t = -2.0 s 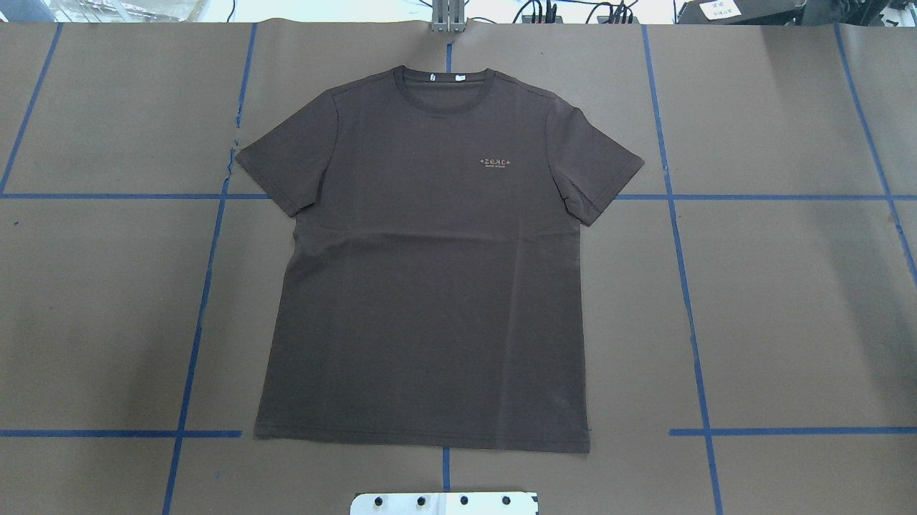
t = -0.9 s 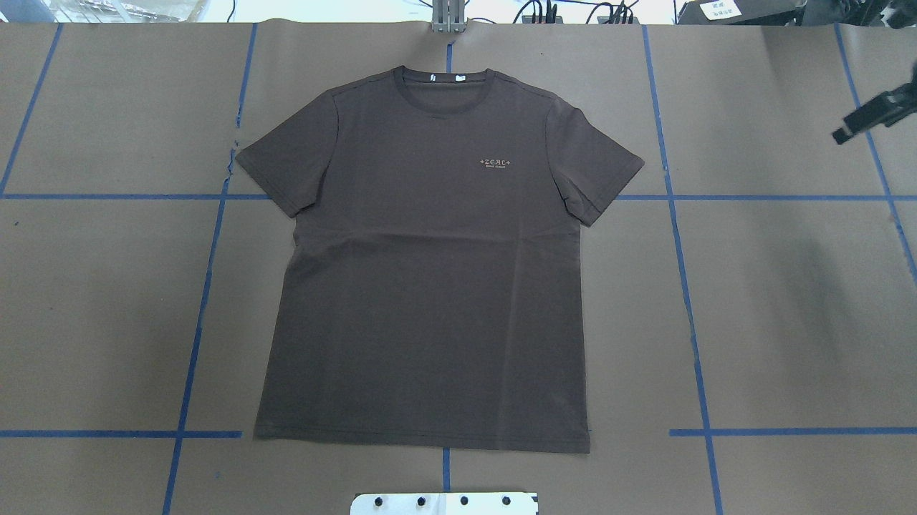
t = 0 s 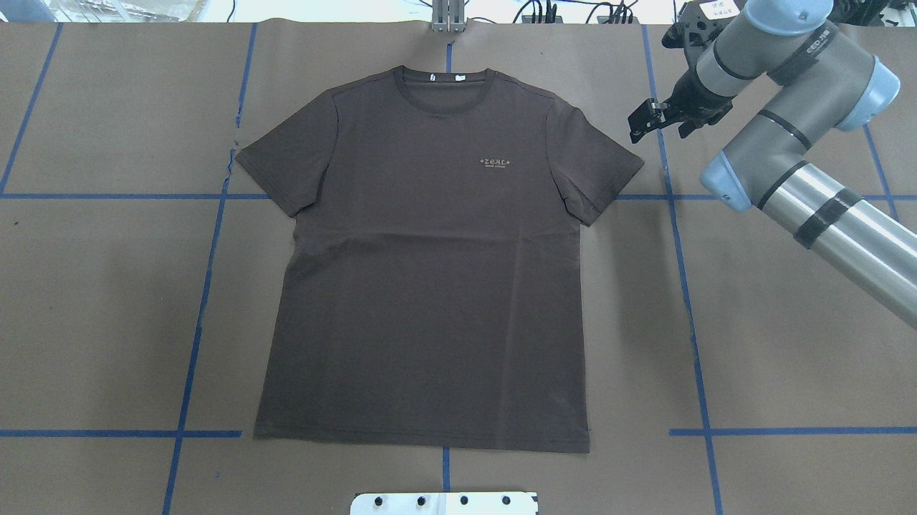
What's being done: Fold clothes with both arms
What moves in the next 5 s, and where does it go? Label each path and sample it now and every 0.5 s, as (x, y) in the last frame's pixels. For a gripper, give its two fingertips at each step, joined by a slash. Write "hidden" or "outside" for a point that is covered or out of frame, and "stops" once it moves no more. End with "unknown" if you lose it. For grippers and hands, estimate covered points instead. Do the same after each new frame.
robot's right gripper: (634, 140)/(679, 135) (617, 156)/(661, 151) (612, 169)/(655, 163) (614, 171)/(655, 164) (616, 169)/(649, 164) (623, 158)/(627, 158) (594, 135)/(595, 135) (529, 121)/(530, 120) (499, 123)/(501, 123) (487, 131)/(500, 128) (473, 149)/(521, 148)

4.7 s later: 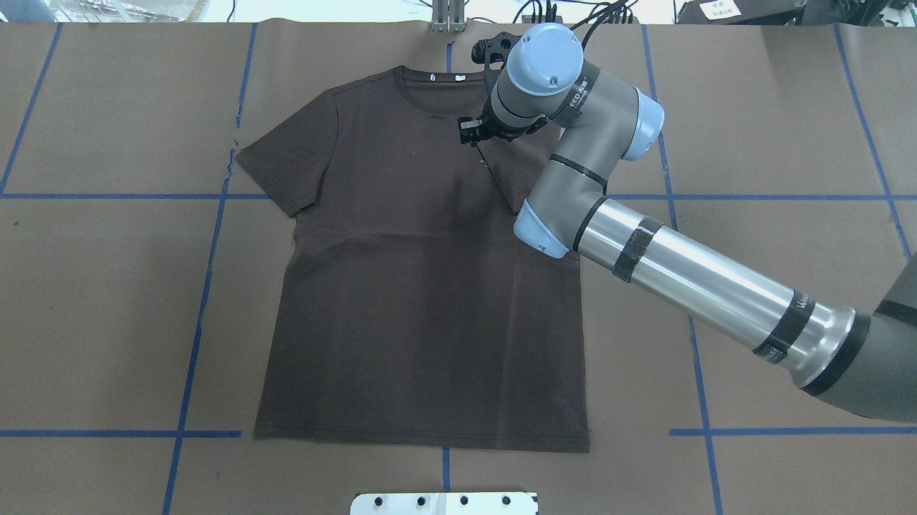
robot's left gripper: outside outside/(29, 60) (128, 88)/(180, 88) (201, 127)/(248, 121) (221, 145)/(268, 140) (222, 148)/(265, 144) (223, 149)/(264, 145) (228, 156)/(266, 153) (231, 156)/(262, 153) (247, 154)/(257, 153) (260, 150)/(261, 149)
robot's right gripper: (475, 142)/(506, 137) (502, 150)/(553, 153) (558, 151)/(611, 157) (567, 148)/(620, 155) stops

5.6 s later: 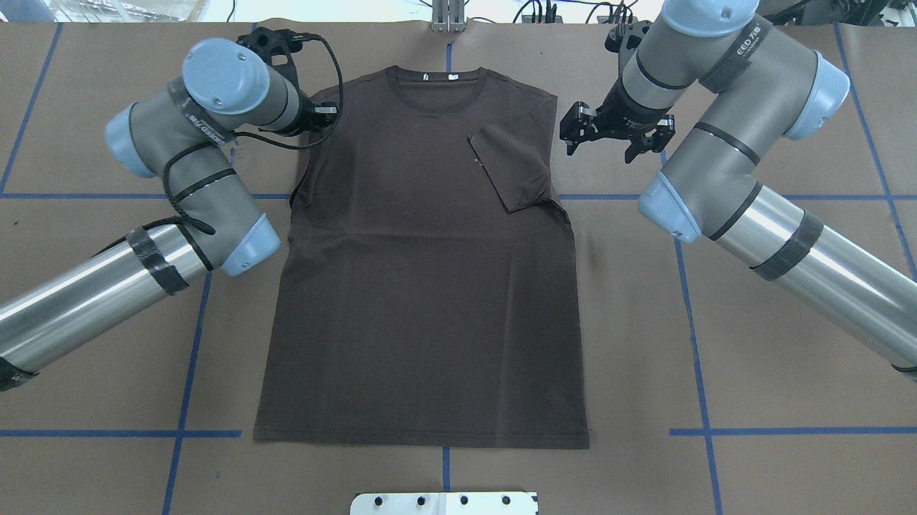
robot's left gripper: (316, 128)/(317, 127) (374, 150)/(378, 149) (361, 161)/(401, 155) (302, 193)/(356, 190) (252, 218)/(310, 217) (249, 220)/(307, 219) stops
robot's right gripper: (571, 152)/(624, 158) (572, 152)/(625, 159) (572, 156)/(625, 163) (576, 256)/(631, 263) (563, 387)/(621, 397) (556, 439)/(614, 450) (557, 424)/(614, 436) (557, 415)/(613, 428) (557, 427)/(611, 439) (573, 434)/(589, 438) (578, 432)/(580, 433)

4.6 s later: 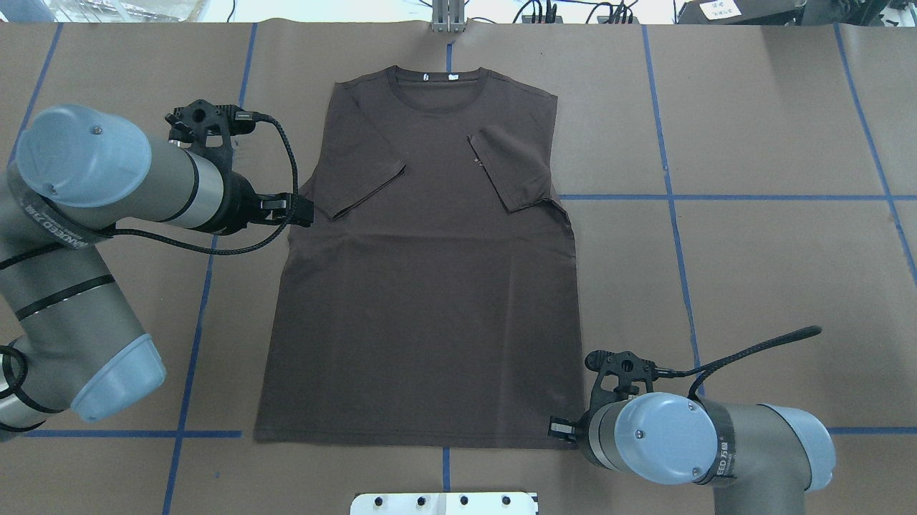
dark brown T-shirt: (430, 266) (430, 266) (430, 266) (430, 266) (430, 266) (430, 266) (430, 266) (430, 266) (431, 282) (432, 323) (427, 303)
robot's left gripper: (249, 220)/(307, 220) (243, 231)/(301, 226) (239, 341)/(296, 321) (243, 420)/(298, 395) (230, 433)/(285, 408) (234, 438)/(287, 414) (257, 430)/(272, 423) (269, 427)/(270, 427) (264, 453)/(266, 452) outside/(264, 514) (255, 450)/(256, 449)
robot's right gripper: (577, 435)/(584, 436) (577, 430)/(579, 431) (572, 421)/(573, 421) (571, 414)/(572, 415) (567, 411)/(568, 412) (567, 408)/(569, 408) (568, 404)/(570, 404) (570, 401)/(572, 401) (598, 419)/(600, 419) (634, 469)/(635, 469) (611, 369)/(613, 369)

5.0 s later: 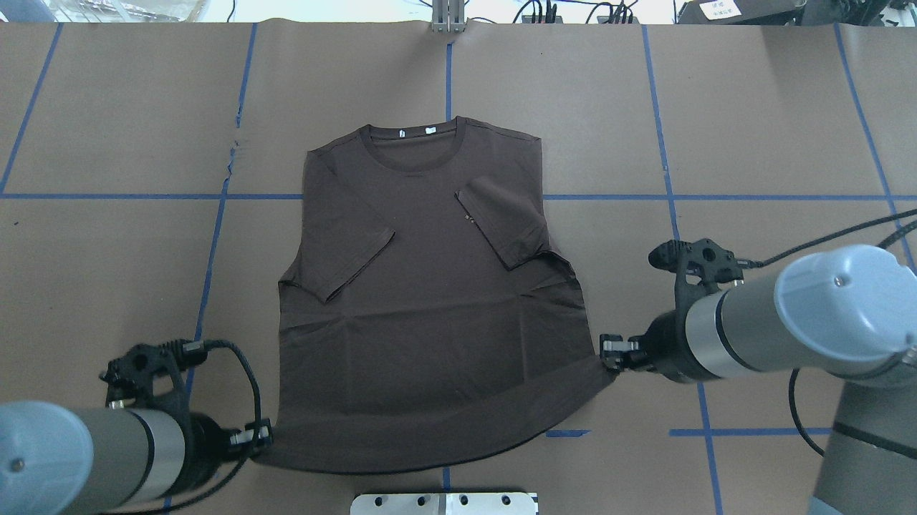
dark brown T-shirt: (427, 302) (430, 249) (426, 231) (421, 222) (418, 215) (420, 215) (421, 216) (421, 216) (421, 216) (421, 216) (429, 221)
robot's left gripper: (254, 444)/(255, 444) (263, 281)/(264, 281) (262, 190)/(263, 189) (257, 155)/(258, 155) (259, 144)/(260, 144) (266, 139)/(268, 139) (263, 140)/(276, 137) (248, 137)/(300, 125) (253, 131)/(306, 118) stops
robot's right gripper: (609, 363)/(611, 364) (579, 218)/(581, 218) (566, 154)/(567, 154) (556, 129)/(558, 129) (546, 112)/(547, 112) (546, 110)/(547, 110) (542, 113)/(554, 114) (544, 142)/(589, 151) (553, 235)/(601, 241) (550, 259)/(589, 262) (567, 266)/(568, 266)

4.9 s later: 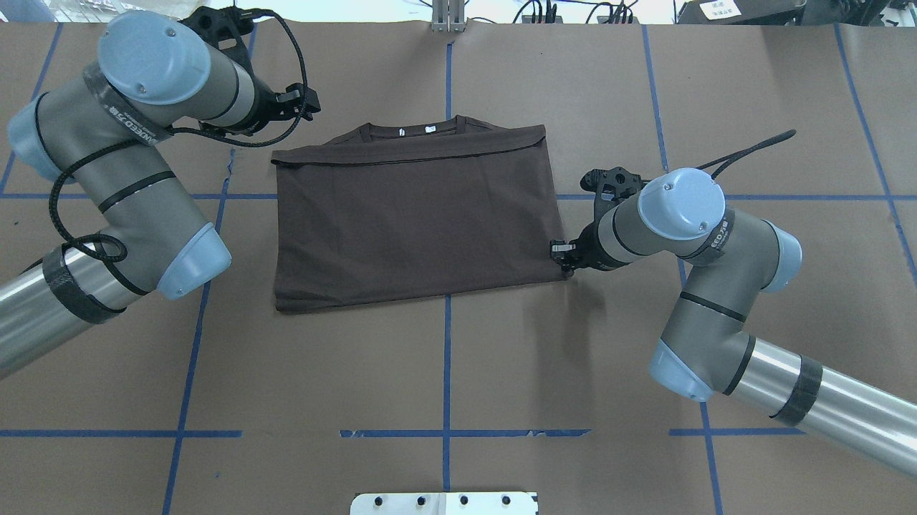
dark brown T-shirt: (421, 216) (454, 238) (531, 308) (556, 339) (559, 343) (559, 343) (559, 343) (559, 343) (559, 342) (528, 329) (487, 313)
robot's left gripper: (253, 128)/(308, 115) (254, 127)/(309, 113) (261, 131)/(318, 117) (299, 195)/(354, 176) (342, 342)/(392, 310) (359, 385)/(403, 353) (366, 379)/(405, 351) (378, 372)/(398, 358) (388, 364)/(388, 364) (362, 316)/(363, 316) (321, 210)/(322, 210)
robot's right gripper: (564, 264)/(570, 265) (590, 288)/(591, 288) (673, 409)/(674, 409) (689, 464)/(714, 461) (647, 352)/(700, 353) (628, 313)/(680, 317) (626, 309)/(678, 313) stops

